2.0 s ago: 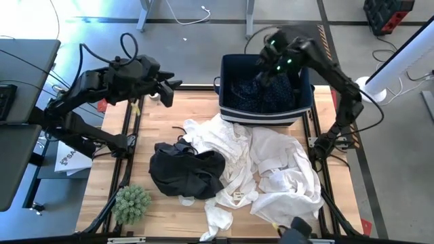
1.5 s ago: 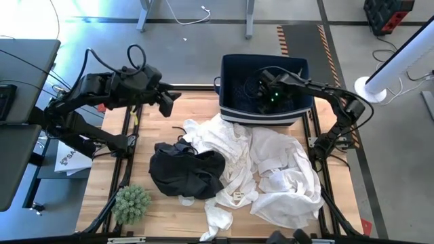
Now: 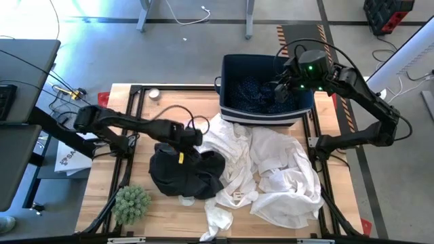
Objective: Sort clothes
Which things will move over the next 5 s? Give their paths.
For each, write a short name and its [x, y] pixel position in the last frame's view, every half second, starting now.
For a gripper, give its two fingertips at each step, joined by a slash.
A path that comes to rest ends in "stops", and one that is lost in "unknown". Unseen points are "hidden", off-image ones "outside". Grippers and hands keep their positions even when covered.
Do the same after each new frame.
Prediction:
black garment: [186, 171] [184, 169] [182, 168] [180, 167] [175, 168] [172, 168] [182, 149] [205, 108] [212, 109] [245, 75] [264, 74]
white sock: [189, 187] [181, 184] [173, 181] [165, 178] stops
long white sock: [227, 182] [218, 180] [210, 179] [201, 178] stops
white sock: [229, 197] [220, 197] [210, 196] [201, 196] stops
crumpled white garment: [217, 145] [212, 144] [207, 144] [202, 143] stops
robot's left gripper: [189, 151]/[195, 158] [185, 161]/[188, 165] [169, 145]/[170, 146] [177, 133]/[180, 136] [163, 143]/[171, 150] [170, 151]/[171, 152] [169, 126]/[169, 126] [187, 73]/[187, 74] [226, 76]/[226, 77] [209, 70]/[214, 76] [193, 73]/[199, 80]
robot's right gripper: [270, 83]/[275, 78] [270, 83]/[275, 78] [267, 77]/[272, 72] [266, 76]/[271, 71] [267, 81]/[272, 76] [267, 81]/[272, 76] [258, 83]/[260, 77] [234, 86]/[231, 74] [218, 100]/[215, 86] [245, 62]/[246, 61] [262, 72]/[263, 71]

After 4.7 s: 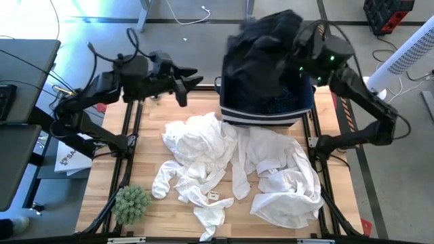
navy striped fabric basket: [267, 90] [267, 90] [271, 91] [272, 91] [272, 91] [272, 91] [274, 91] [276, 91] stops
black garment: [262, 54] [265, 86] [269, 94] [270, 94] [270, 95] [270, 95] [271, 95] [273, 95] stops
white sock: [165, 178] [165, 178] [165, 178] [165, 178] [165, 178] [165, 178] [165, 178] [165, 178] [165, 178] [165, 179] [172, 167]
robot's left gripper: [197, 71]/[203, 77] [192, 76]/[198, 83] [190, 79]/[196, 86] [190, 80]/[196, 86] [187, 84]/[193, 90] [183, 89]/[189, 94] [180, 112]/[187, 117] [179, 124]/[186, 129] [163, 153]/[171, 156] [158, 166]/[164, 167] [160, 163]/[160, 163]
robot's right gripper: [267, 41]/[268, 40] [261, 89]/[261, 88] [272, 101]/[277, 96] [271, 75]/[278, 70] [263, 101]/[269, 97] [265, 83]/[271, 79] [260, 97]/[266, 91] [267, 106]/[273, 101] [272, 65]/[279, 59] [269, 73]/[275, 66] [267, 76]/[273, 69]

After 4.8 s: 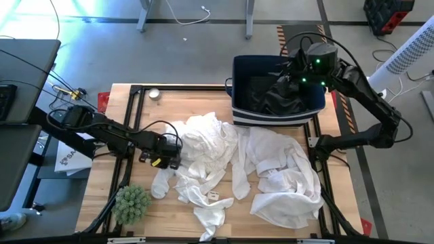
white sock: [164, 179] [183, 149] [202, 120] [214, 101] [226, 84] [258, 76] [250, 81] [241, 87] stops
long white sock: [199, 178] [199, 178] [199, 178] [199, 178] [199, 178] [199, 178] [199, 178] [199, 178] [199, 178] [198, 179] [184, 152]
white sock: [201, 196] [201, 196] [201, 196] [201, 196] [201, 196] [201, 196] [201, 196] [201, 196] [201, 196] [197, 196] [162, 181]
robot's left gripper: [162, 168]/[163, 168] [165, 147]/[165, 147] [195, 110]/[195, 110] [216, 100]/[216, 100] [210, 99]/[212, 102] [202, 101]/[206, 105] [200, 105]/[204, 109] [186, 119]/[191, 122] [173, 164]/[178, 168] [176, 173]/[178, 174] [168, 149]/[169, 149]
robot's right gripper: [268, 74]/[274, 68] [256, 86]/[259, 78] [226, 104]/[224, 94] [213, 112]/[211, 103] [230, 82]/[230, 82] [259, 72]/[259, 72] [246, 84]/[250, 80] [255, 74]/[261, 67] [256, 82]/[262, 75] [254, 89]/[259, 82] [244, 89]/[247, 80]

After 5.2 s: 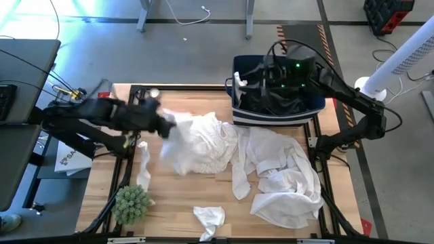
white sock: [239, 88] [239, 88] hidden hidden [239, 88] [241, 91] [247, 101] stops
long white sock: [177, 138] [196, 102] [203, 99] [213, 89] [253, 63] [267, 96] [272, 104] stops
robot's left gripper: [175, 125]/[175, 125] [183, 80]/[183, 80] [203, 82]/[203, 82] [203, 82]/[204, 84] [190, 85]/[193, 89] [190, 89]/[193, 93] [189, 91]/[193, 95] [187, 98]/[191, 101] [173, 115]/[179, 116] [149, 157]/[156, 157] [146, 165]/[154, 165]
robot's right gripper: [239, 88]/[240, 78] [221, 94]/[220, 83] [207, 100]/[206, 90] [211, 85]/[211, 84] [262, 44]/[262, 44] [256, 92]/[256, 92] [267, 98]/[272, 94] [250, 87]/[254, 85] [257, 112]/[262, 109] [250, 72]/[255, 69] [253, 80]/[255, 74]

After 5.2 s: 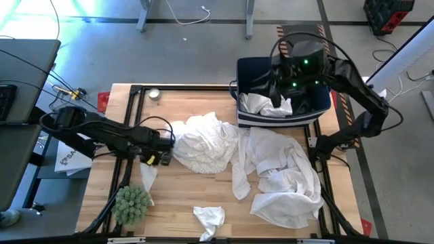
white sock: [148, 171] [180, 157] [208, 121] [217, 97] [234, 81] [257, 85] [256, 96] stops
white sock: [210, 221] [210, 221] [210, 221] [210, 221] [210, 221] [210, 221] [210, 221] [210, 221] [210, 221] [210, 221] [210, 197]
robot's left gripper: [151, 165]/[154, 166] [185, 146]/[186, 146] [209, 114]/[209, 114] [210, 109]/[210, 109] [205, 110]/[209, 114] [204, 110]/[209, 114] [199, 117]/[204, 121] [203, 130]/[206, 136] [205, 191]/[204, 199] [208, 213]/[205, 221] [199, 193]/[199, 193]
robot's right gripper: [252, 90]/[253, 84] [243, 95]/[244, 86] [223, 109]/[223, 101] [209, 117]/[209, 116] [252, 61]/[252, 61] [259, 81]/[259, 80] [268, 87]/[273, 81] [283, 98]/[286, 90] [286, 134]/[286, 126] [282, 136]/[281, 128] [278, 131]/[277, 123]

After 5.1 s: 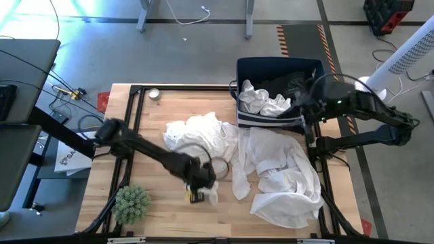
white sock: [210, 191] [207, 127] [216, 114] [216, 114] [271, 78] [281, 87] [287, 93] stops
white sock: [240, 174] [240, 174] [240, 174] [240, 174] [240, 174] [240, 174] [240, 174] [240, 174] [240, 174] [241, 166] [248, 130]
robot's left gripper: [200, 185]/[200, 186] [207, 134]/[207, 135] [213, 118]/[213, 118] [213, 115]/[214, 117] [210, 119]/[212, 124] [208, 124]/[210, 129] [206, 124]/[209, 129] [206, 124]/[209, 130] [201, 133]/[203, 139] [197, 140]/[199, 145] [197, 139]/[199, 145]
robot's right gripper: [278, 127]/[277, 118] [255, 121]/[253, 111] [214, 121]/[212, 110] [216, 115]/[216, 114] [268, 80]/[268, 79] [276, 96]/[278, 94] [279, 82]/[285, 78] [263, 129]/[263, 122] [250, 173]/[247, 164] [244, 177]/[242, 170] [241, 164]/[241, 164]

